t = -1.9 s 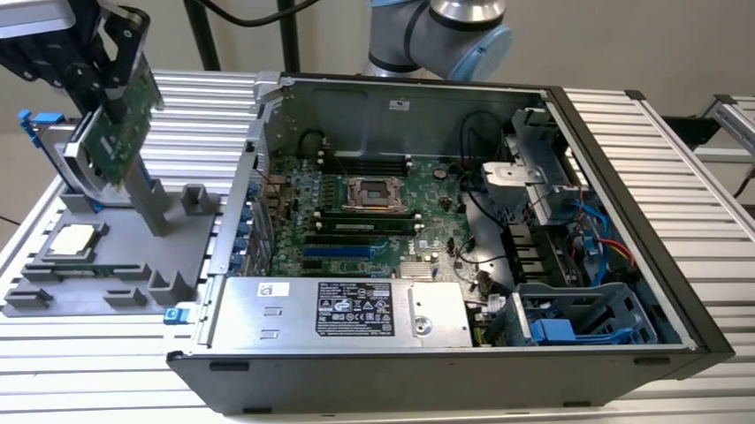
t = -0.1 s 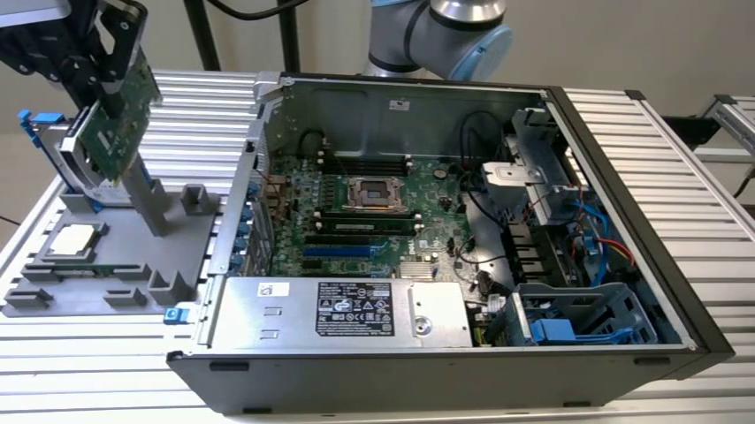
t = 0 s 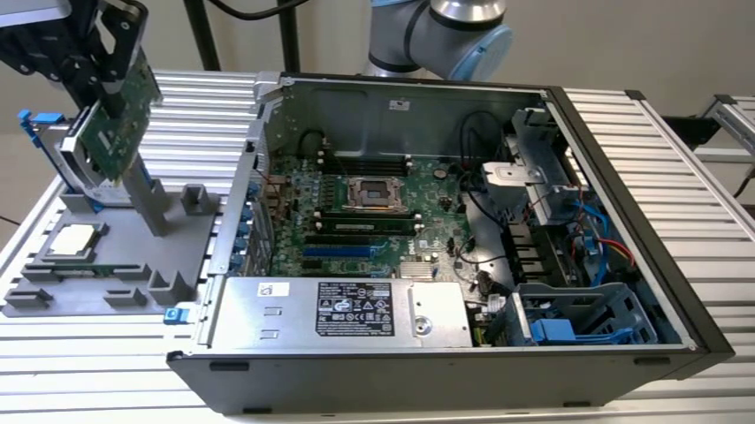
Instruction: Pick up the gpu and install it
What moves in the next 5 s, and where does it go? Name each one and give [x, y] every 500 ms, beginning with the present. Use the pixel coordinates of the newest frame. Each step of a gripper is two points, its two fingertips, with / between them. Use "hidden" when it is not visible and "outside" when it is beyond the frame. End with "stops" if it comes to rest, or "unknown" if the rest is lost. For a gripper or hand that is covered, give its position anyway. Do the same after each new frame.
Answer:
green graphics card: [113, 121] [117, 120] [122, 120] [123, 120] [126, 121] [129, 121] [131, 122] [133, 122] [135, 122] stops
gripper: [108, 113]/[108, 113] [112, 113]/[112, 113] [117, 113]/[117, 113] [118, 113]/[118, 113] [120, 113]/[120, 113] [124, 113]/[124, 113] [129, 113]/[129, 113] [132, 113]/[132, 113] stops

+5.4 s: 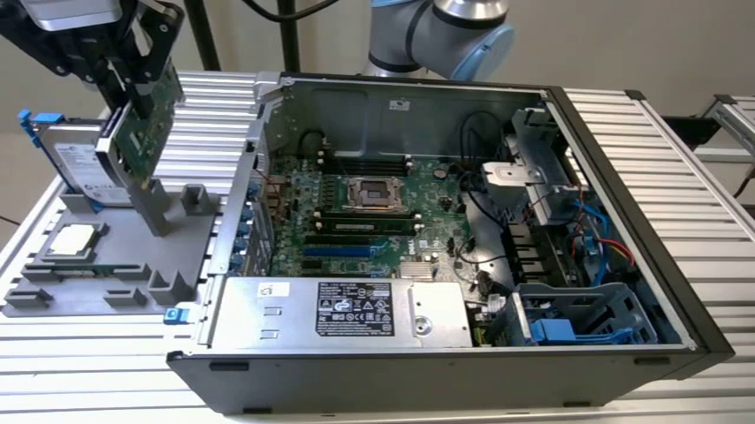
green graphics card: [142, 122] [143, 122] [145, 123] [147, 124] [150, 124] [154, 124] [158, 125] [162, 125] [165, 125] [169, 125] [173, 125]
gripper: [138, 114]/[138, 114] [139, 114]/[139, 114] [141, 114]/[141, 114] [144, 114]/[144, 114] [147, 114]/[147, 114] [152, 114]/[152, 114] [155, 114]/[155, 114] [159, 114]/[159, 114] [163, 114]/[163, 114] [167, 114]/[167, 114] [172, 114]/[172, 114]

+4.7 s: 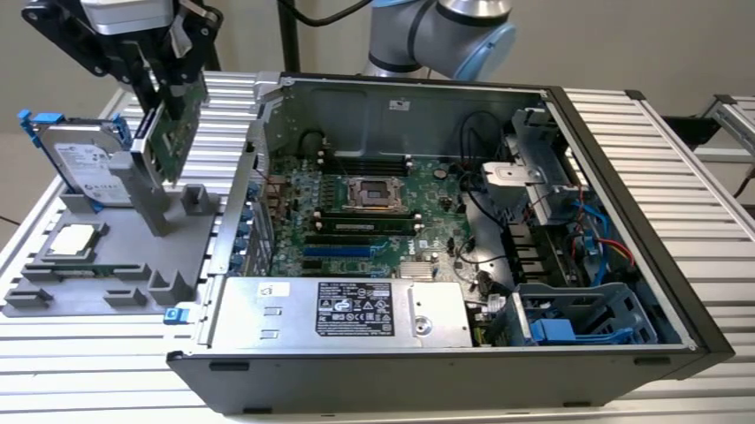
green graphics card: [171, 125] [174, 125] [177, 126] [179, 126] [182, 126] [184, 127] [187, 127] [189, 127] [192, 127] stops
gripper: [169, 114]/[169, 114] [173, 114]/[173, 114] [176, 114]/[176, 114] [179, 115]/[179, 115] [182, 115]/[182, 115] [184, 115]/[184, 115] [187, 115]/[187, 115] [189, 115]/[189, 115] [192, 115]/[192, 115] stops

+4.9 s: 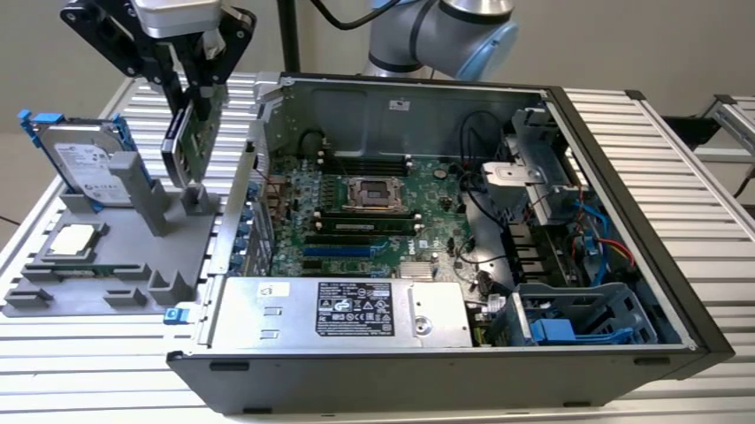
green graphics card: [196, 127] [198, 127] [201, 127] [203, 127] [206, 128] [210, 128] [213, 128] [219, 128] [223, 128] [228, 128] [233, 128]
gripper: [196, 115]/[196, 115] [198, 115]/[198, 115] [201, 115]/[201, 115] [203, 115]/[203, 115] [205, 115]/[205, 115] [208, 115]/[208, 115] [213, 115]/[213, 115] [220, 116]/[220, 116] [226, 116]/[226, 116] [232, 116]/[232, 116] [237, 116]/[237, 116]

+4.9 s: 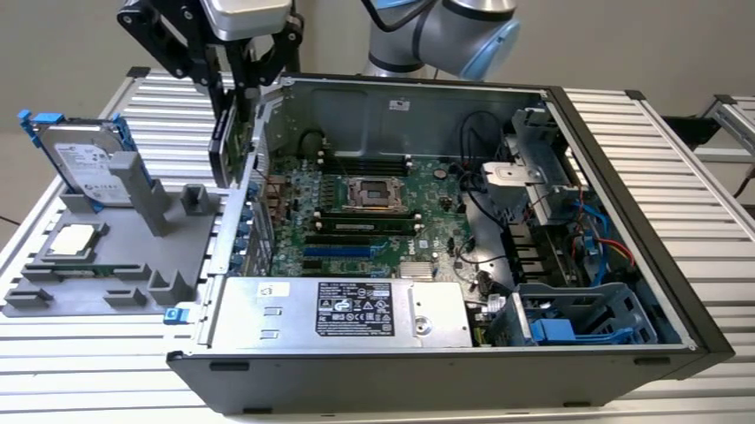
green graphics card: [232, 128] [236, 129] [239, 129] [241, 130] [242, 130] [243, 130] [245, 130] [246, 130] stops
gripper: [236, 116]/[236, 116] [240, 116]/[240, 116] [244, 116]/[244, 116] [246, 116]/[246, 116] [248, 116]/[248, 116] [249, 116]/[249, 116] [250, 116]/[250, 116] [251, 117]/[251, 117] stops

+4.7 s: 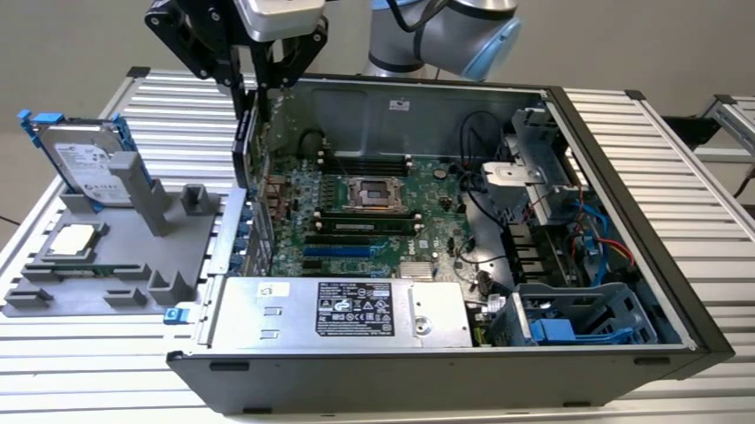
green graphics card: [251, 130] [252, 130] [254, 130] [256, 130] [260, 131] [264, 131] [267, 131] stops
gripper: [257, 117]/[257, 117] [258, 117]/[258, 117] [259, 117]/[259, 117] [262, 117]/[262, 117] [266, 117]/[266, 117] [271, 117]/[271, 117] [275, 117]/[275, 117] stops

